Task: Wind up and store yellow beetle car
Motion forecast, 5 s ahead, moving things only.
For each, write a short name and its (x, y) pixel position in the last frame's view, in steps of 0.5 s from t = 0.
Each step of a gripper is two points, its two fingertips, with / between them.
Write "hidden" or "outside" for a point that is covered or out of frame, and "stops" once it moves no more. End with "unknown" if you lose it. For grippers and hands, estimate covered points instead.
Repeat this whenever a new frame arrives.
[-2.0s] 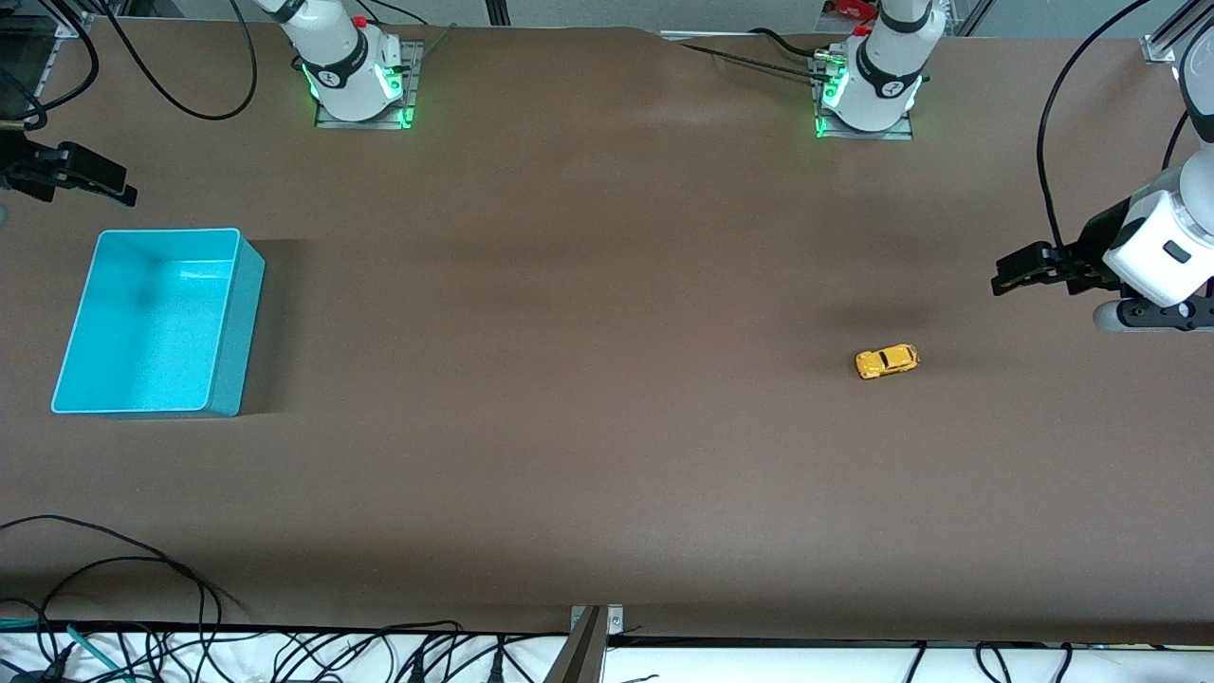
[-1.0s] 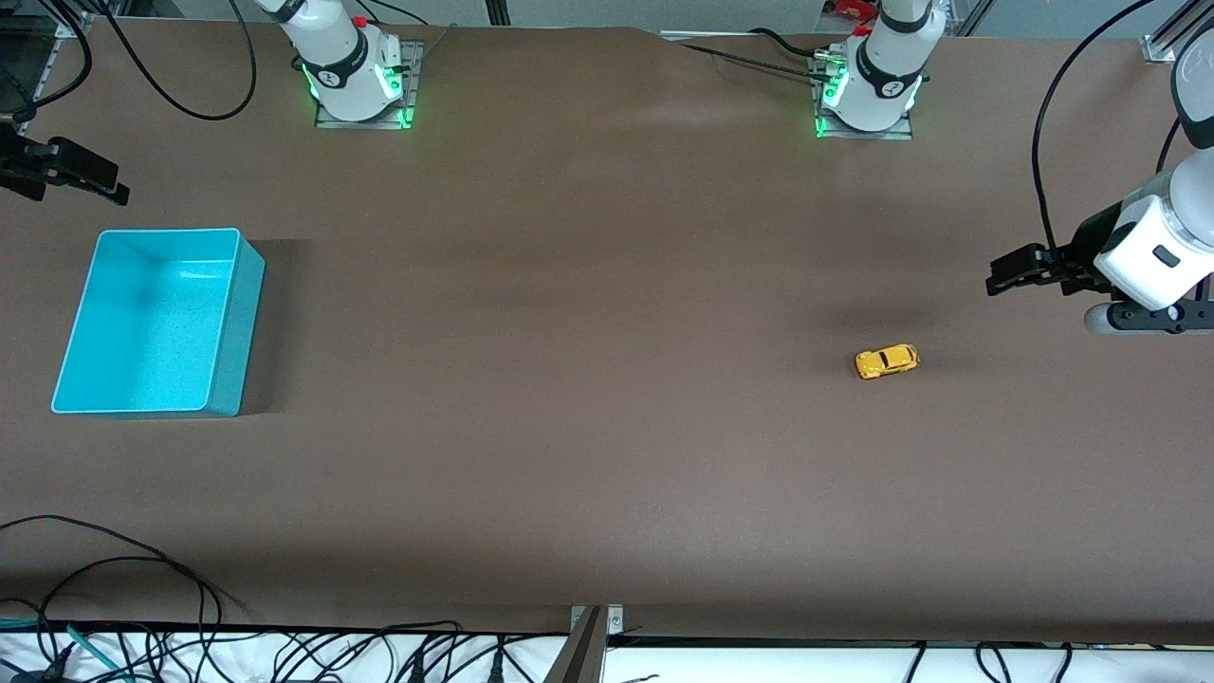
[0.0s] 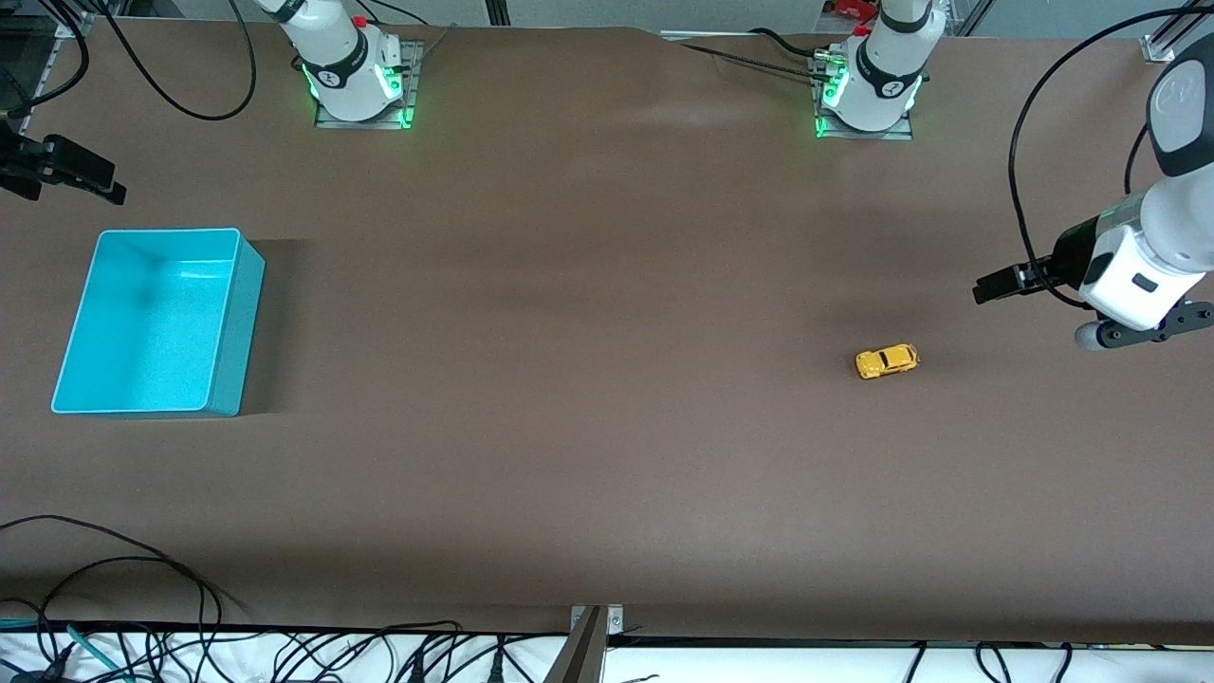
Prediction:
robot's left gripper: (976, 301)/(1036, 287) (965, 322)/(1013, 288) (962, 306)/(1019, 290) (959, 315)/(1008, 284) (934, 359)/(950, 308) (919, 363)/(924, 312) (930, 376)/(924, 327) (925, 381)/(911, 334) (894, 383)/(881, 339) (885, 372)/(879, 351) (854, 368)/(851, 347)

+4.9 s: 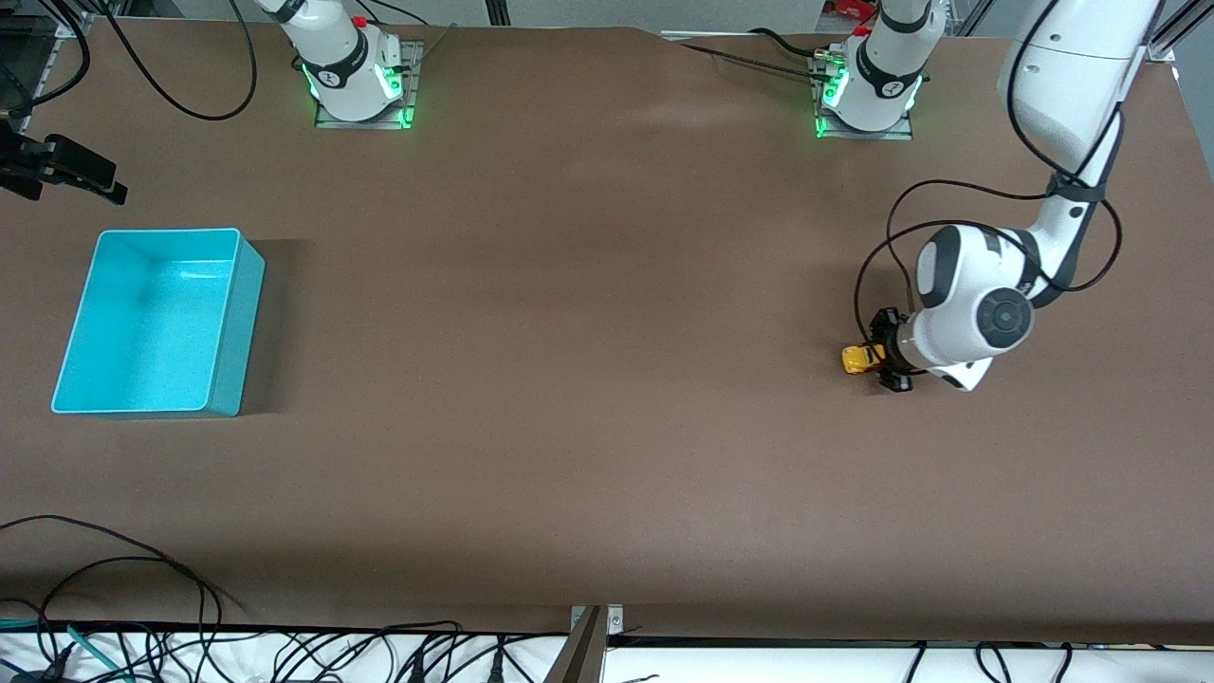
yellow toy beetle car: (873, 359) (840, 353) (889, 357) (936, 360) (936, 360) (934, 359) (900, 357) (772, 352) (576, 340) (376, 326) (303, 321)
robot's left gripper: (870, 370)/(866, 349) (836, 365)/(835, 343) (878, 369)/(877, 347) (934, 371)/(931, 350) (932, 371)/(931, 350) (930, 371)/(929, 350) (922, 384)/(921, 343) (924, 390)/(922, 343) (933, 394)/(935, 346) (949, 393)/(977, 352) (977, 380)/(1024, 352)

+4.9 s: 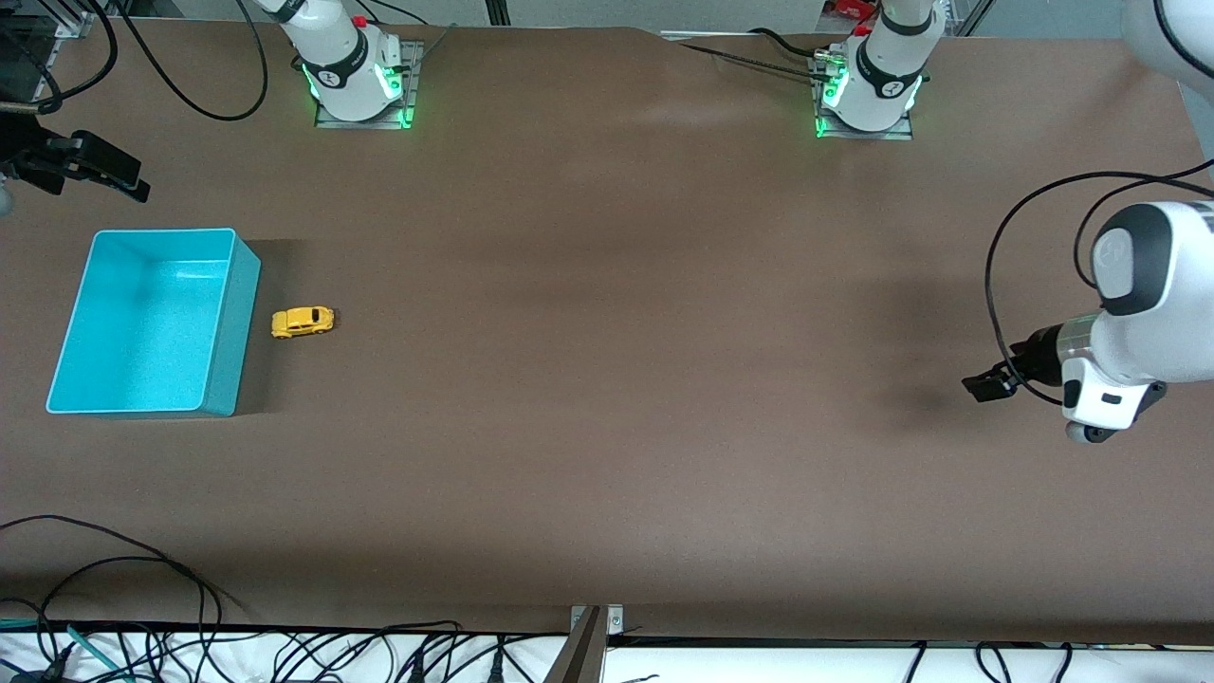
yellow toy beetle car: (303, 321) (303, 321) (303, 321) (303, 321) (303, 321) (304, 320) (305, 319) (250, 310) (192, 301) (148, 294) (174, 296)
robot's left gripper: (966, 385)/(1008, 354) (1016, 363)/(1073, 346) (1056, 323)/(1125, 313) (1046, 315)/(1115, 307) (1035, 318)/(1104, 311) (1037, 321)/(1106, 315) (1044, 329)/(1113, 322) (1050, 333)/(1119, 325) (1049, 333)/(1118, 325) (1036, 335)/(1101, 329) (1053, 336)/(1121, 329)
robot's right gripper: (63, 187)/(141, 194) (112, 223)/(176, 247) (201, 275)/(238, 318) (256, 287)/(268, 335) (283, 292)/(286, 339) (293, 297)/(295, 339) (299, 309)/(300, 331) (271, 310)/(273, 334) (171, 297)/(186, 320) (137, 290)/(160, 303) (164, 293)/(188, 300)

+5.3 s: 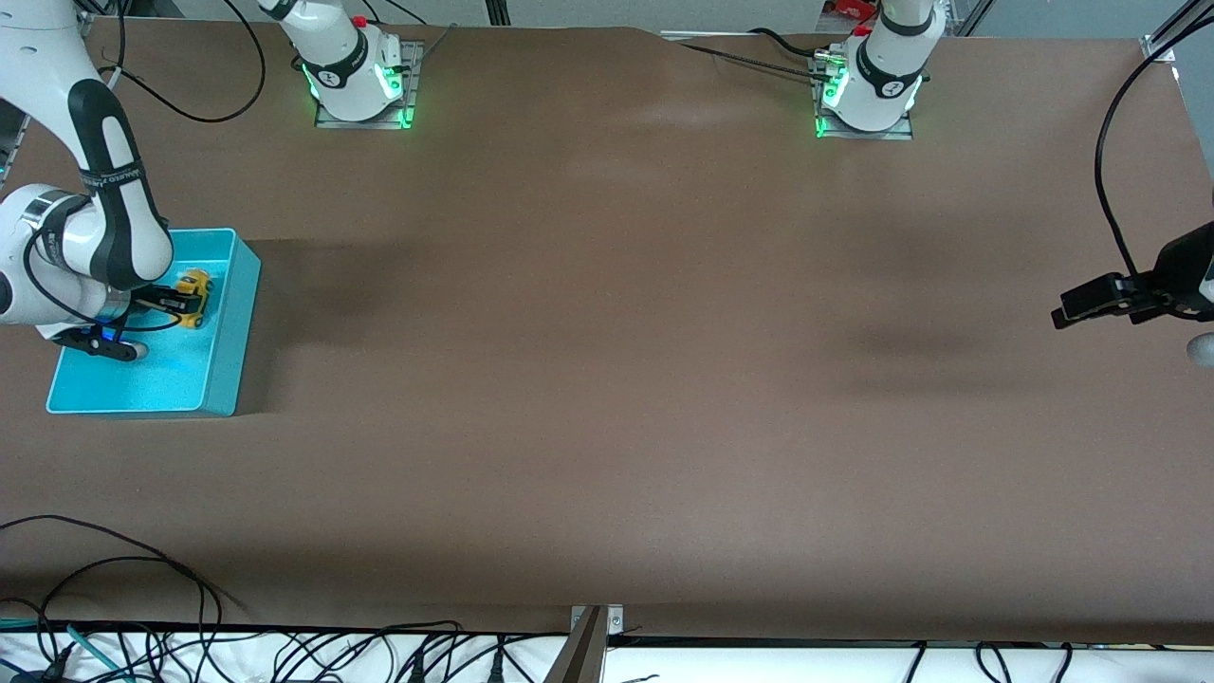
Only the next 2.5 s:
robot's right gripper: (168, 292)/(196, 300) (124, 278)/(176, 292) (15, 268)/(80, 288) outside/(56, 277) (37, 250)/(115, 253) (47, 232)/(124, 234)

